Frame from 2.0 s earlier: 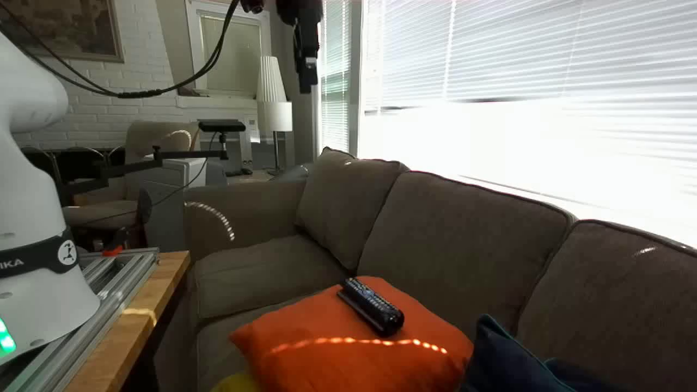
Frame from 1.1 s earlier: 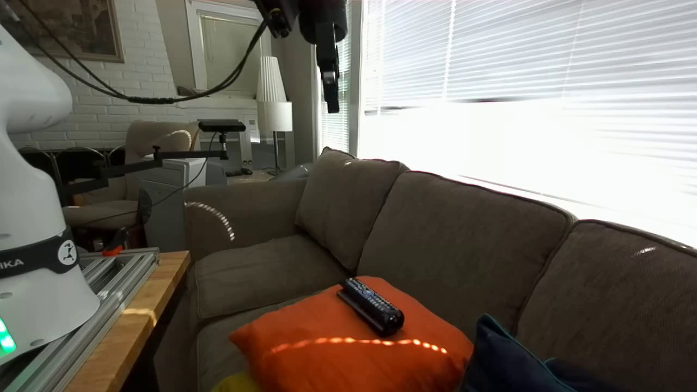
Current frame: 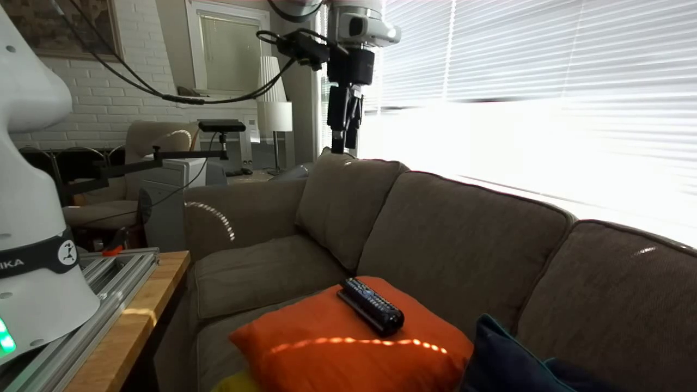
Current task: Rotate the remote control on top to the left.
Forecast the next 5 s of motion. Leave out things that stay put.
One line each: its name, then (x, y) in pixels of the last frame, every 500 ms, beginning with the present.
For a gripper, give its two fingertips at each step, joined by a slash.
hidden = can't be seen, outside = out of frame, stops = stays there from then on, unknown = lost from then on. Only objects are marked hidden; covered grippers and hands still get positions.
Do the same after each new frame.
gripper: (340, 153)/(352, 149) (354, 175)/(375, 167) (357, 219)/(384, 208) (350, 232)/(377, 222) (346, 244)/(377, 234) (343, 268)/(371, 256) (343, 295)/(371, 282) (349, 291)/(375, 276) (351, 284)/(373, 266) (355, 296)/(377, 276) (359, 302)/(382, 281)

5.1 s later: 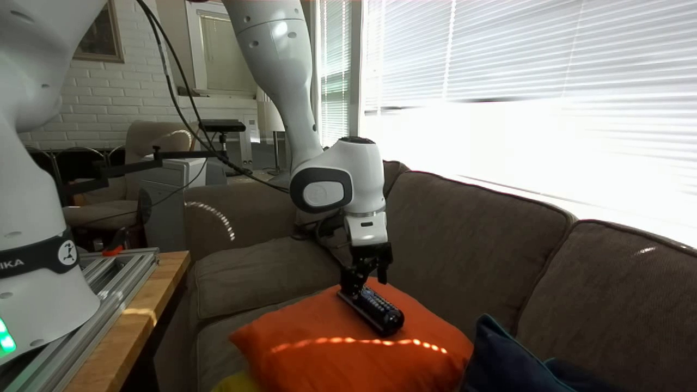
black remote control: (372, 304) (373, 304) (376, 301) (377, 294) (375, 282) (376, 276) (377, 269) (370, 269) (363, 272) (364, 277) (354, 279)
gripper: (359, 304)/(382, 283) (363, 309)/(382, 292) (369, 308)/(382, 296) (370, 302)/(383, 291) (372, 288)/(382, 276) (381, 282)/(382, 267) (381, 281)/(381, 266) (374, 277)/(371, 262) (371, 282)/(362, 268) (375, 286)/(364, 272) (366, 284)/(354, 271)

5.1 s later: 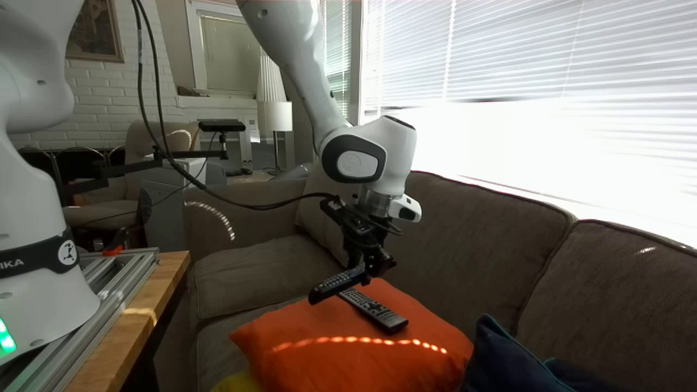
black remote control: (353, 279) (355, 280) (363, 286) (366, 291) (367, 291) (367, 291) (369, 293) stops
gripper: (365, 285)/(352, 272) (367, 286)/(353, 275) (378, 290)/(363, 278) (379, 294)/(364, 283) (380, 294)/(365, 282) (380, 294)/(365, 282) (384, 294)/(362, 278) (385, 294)/(362, 277) (390, 290)/(363, 271) (387, 300)/(362, 281) (378, 302)/(363, 291)

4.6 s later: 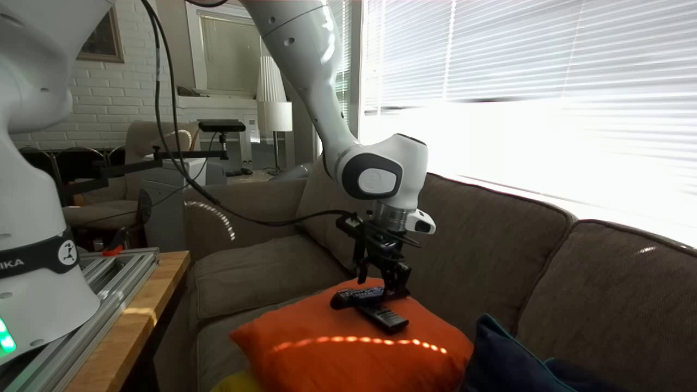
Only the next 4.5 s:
gripper: (384, 301)/(362, 285) (377, 302)/(364, 292) (374, 297)/(364, 290) (367, 296)/(361, 291) (364, 301)/(356, 295) (372, 306)/(349, 288) (381, 273)/(355, 253) (387, 235)/(361, 220) (374, 212)/(351, 199) (380, 198)/(354, 188)

